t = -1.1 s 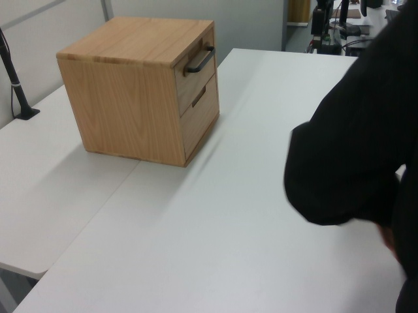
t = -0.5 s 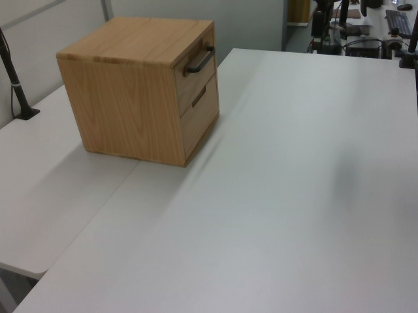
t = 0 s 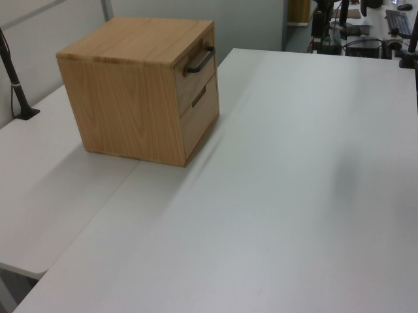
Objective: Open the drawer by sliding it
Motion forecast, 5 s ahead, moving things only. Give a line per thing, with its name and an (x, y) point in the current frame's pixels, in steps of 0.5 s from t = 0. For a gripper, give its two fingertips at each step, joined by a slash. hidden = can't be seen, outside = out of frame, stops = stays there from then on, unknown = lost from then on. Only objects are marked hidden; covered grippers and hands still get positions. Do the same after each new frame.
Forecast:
wooden drawer with black handle: (150, 69) (150, 69) (150, 69) (150, 69) (150, 69) (150, 69) (152, 69) (168, 71) (199, 74) (223, 76) (231, 77)
gripper: (324, 36)/(317, 50) (323, 39)/(316, 53) (288, 38)/(269, 39) (250, 54)/(226, 39) (222, 53)/(212, 43) (213, 64)/(203, 54) (205, 65)/(202, 62) (224, 68)/(220, 65) (258, 73)/(253, 71) (288, 76)/(283, 75) (303, 77)/(284, 71)

